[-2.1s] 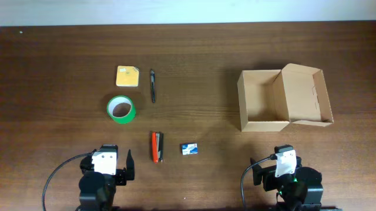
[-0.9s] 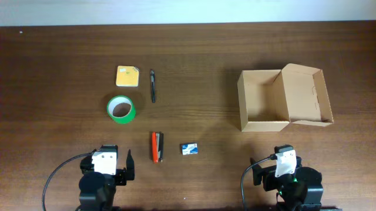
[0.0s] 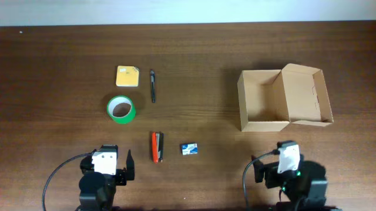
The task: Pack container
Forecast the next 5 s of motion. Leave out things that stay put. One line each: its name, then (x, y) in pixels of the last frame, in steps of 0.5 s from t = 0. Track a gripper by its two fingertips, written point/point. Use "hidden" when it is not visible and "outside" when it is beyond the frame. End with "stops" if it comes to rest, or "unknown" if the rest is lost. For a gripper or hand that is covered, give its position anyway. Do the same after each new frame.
open cardboard box: (285, 98) (285, 98) (285, 98) (285, 98) (285, 98) (277, 96) (246, 91) (219, 87) (205, 87) (191, 87) (189, 86)
robot's right gripper: (254, 156)/(282, 150) (259, 105)/(290, 101) (235, 96)/(261, 94) (234, 92)/(259, 90) (233, 96)/(258, 93) (246, 100)/(246, 100) (229, 96)/(229, 96) (196, 107)/(196, 107) (196, 113)/(196, 113) (193, 121)/(193, 121) (194, 117)/(194, 117)

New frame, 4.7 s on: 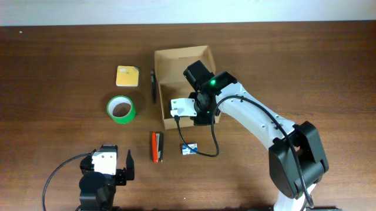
robot's right gripper: (193, 118)/(193, 118) (194, 117)/(194, 117) (194, 130)/(194, 104) (200, 130)/(200, 101) (201, 170)/(199, 140) (194, 171)/(194, 142) (190, 169)/(190, 142) (190, 166)/(191, 141) (191, 161)/(192, 138) (191, 154)/(191, 143) (192, 153)/(192, 148)

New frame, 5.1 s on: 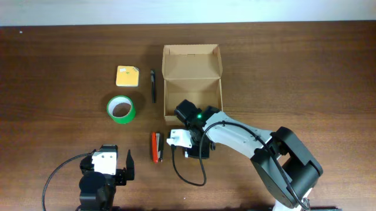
small blue and white staple box: (192, 152) (184, 146) hidden hidden hidden (207, 102) (207, 102) hidden hidden hidden hidden
robot's right gripper: (194, 156)/(194, 151) (186, 149)/(187, 145) (172, 106)/(174, 102) (196, 85)/(200, 83) (201, 92)/(204, 91) (203, 100)/(210, 97) (199, 98)/(214, 93) (192, 106)/(206, 100) (175, 113)/(190, 107) (174, 110)/(190, 105) (184, 104)/(212, 90)

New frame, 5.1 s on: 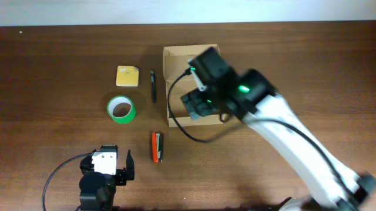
robot's left gripper: (97, 152)/(129, 152) (97, 152)/(129, 152) (97, 152)/(129, 152) (102, 147)/(133, 149) (111, 126)/(142, 129) (135, 137)/(161, 137) (143, 144)/(170, 148) (142, 147)/(169, 148) (145, 149)/(172, 151) (143, 150)/(165, 150) (146, 155)/(163, 153)
robot's right gripper: (190, 104)/(219, 88) (232, 140)/(263, 124) (259, 163)/(290, 151) stops

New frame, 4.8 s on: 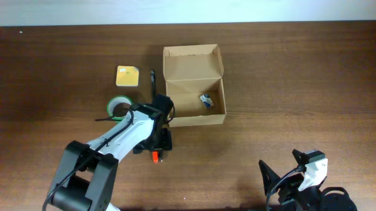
orange and black stapler: (157, 147) (156, 148) (151, 150) hidden hidden (186, 104) (189, 105) stops
robot's left gripper: (143, 151)/(165, 149) (155, 154)/(159, 154) (149, 156)/(154, 156) (156, 115)/(162, 117) (167, 89)/(173, 91) (184, 95)/(189, 99) (190, 102)/(194, 106) (189, 105)/(193, 109) (188, 106)/(192, 110) (184, 100)/(198, 112) (183, 80)/(205, 98)

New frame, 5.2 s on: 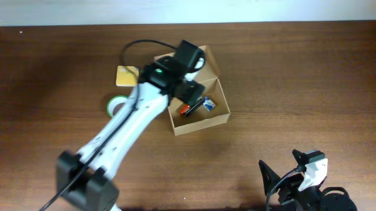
green tape roll: (121, 110) (121, 110) hidden (121, 110) (122, 111) hidden hidden hidden (188, 104) (189, 107) (189, 107)
robot's left gripper: (166, 76)/(192, 93) (111, 93)/(144, 99) (118, 115)/(147, 119) (116, 107)/(144, 109) (125, 115)/(143, 116) (130, 122)/(132, 122) (163, 81)/(164, 82) (197, 102)/(198, 103) (201, 111)/(202, 112) (199, 115)/(200, 116) (198, 114)/(200, 115)

